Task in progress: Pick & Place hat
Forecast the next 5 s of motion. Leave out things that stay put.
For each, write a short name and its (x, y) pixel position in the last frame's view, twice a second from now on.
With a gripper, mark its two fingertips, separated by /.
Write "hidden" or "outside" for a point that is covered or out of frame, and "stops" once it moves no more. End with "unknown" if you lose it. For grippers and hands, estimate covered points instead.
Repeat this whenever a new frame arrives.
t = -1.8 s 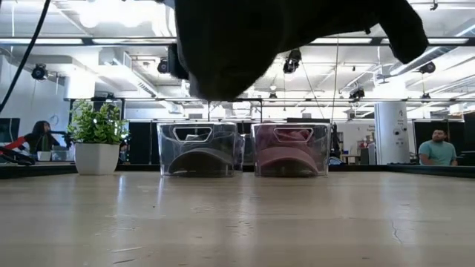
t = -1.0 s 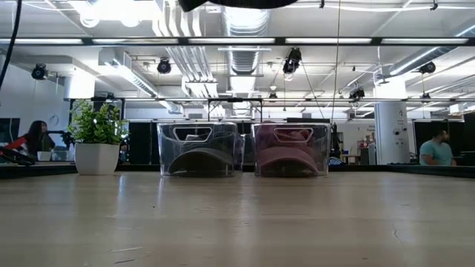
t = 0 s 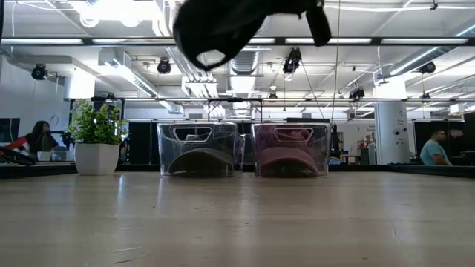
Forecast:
black baseball cap: (221, 26) (219, 74) (213, 104) (214, 113) (215, 117) (213, 113) (209, 110) (205, 108) (203, 105) (208, 100) (221, 97)
robot's left gripper: outside outside (123, 19)/(127, 12) (120, 21)/(123, 15) (118, 33)/(122, 27) (117, 36)/(121, 30) (135, 22)/(140, 17) (164, 22)/(169, 16) (185, 45)/(187, 37) (191, 91)/(192, 84) (185, 111)/(187, 106)
robot's right gripper: (247, 12)/(247, 12) (221, 72)/(221, 72) (192, 103)/(193, 103) (199, 114)/(199, 114) (195, 127)/(196, 127) (176, 116)/(185, 120) (138, 103)/(156, 113) (141, 110)/(159, 117) (141, 111)/(158, 114) (135, 100)/(152, 103) (161, 93)/(175, 94)

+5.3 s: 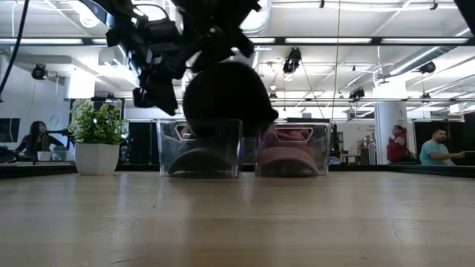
black baseball cap: (228, 100) (231, 101) (234, 102) (228, 117) (226, 121) (224, 122) (222, 123) (218, 129) (217, 135) (222, 136) (222, 136)
clear plastic bin with dark caps: (200, 148) (200, 149) (200, 150) (200, 150) (200, 150) (200, 150) (200, 150) (203, 150) (211, 150) (219, 150) (219, 150)
robot's left gripper: (175, 114)/(177, 109) (170, 105)/(174, 99) (189, 113)/(193, 107) (196, 114)/(200, 109) (177, 103)/(181, 100) (157, 117)/(161, 115) (153, 127)/(157, 125) (160, 148)/(164, 146) (173, 150)/(178, 147) (178, 111)/(182, 107) (181, 31)/(182, 22)
robot's right gripper: (177, 68)/(191, 73) (246, 93)/(260, 98) (251, 117)/(265, 123) (237, 94)/(250, 101) (209, 97)/(222, 103) (247, 116)/(260, 118) (244, 116)/(258, 121) (226, 109)/(238, 117) (213, 122)/(225, 129) (227, 116)/(239, 123) (253, 46)/(262, 56)

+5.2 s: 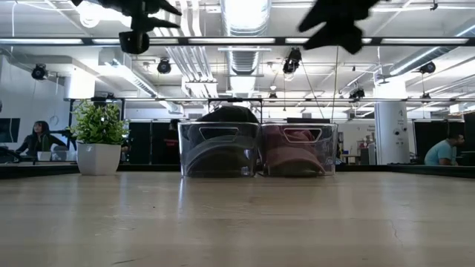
robot's left gripper: (179, 24)/(181, 14) outside outside (128, 6)/outside (104, 29)/(98, 17) (113, 41)/(110, 31) (115, 80)/(112, 71) (120, 80)/(117, 71) stops
robot's right gripper: (294, 35)/(298, 50) (366, 21)/(363, 40) (392, 7)/(377, 31) (379, 52)/(371, 72) (379, 47)/(369, 63) (379, 48)/(369, 64) (386, 42)/(375, 58) (386, 49)/(376, 65) (371, 62)/(366, 75) stops

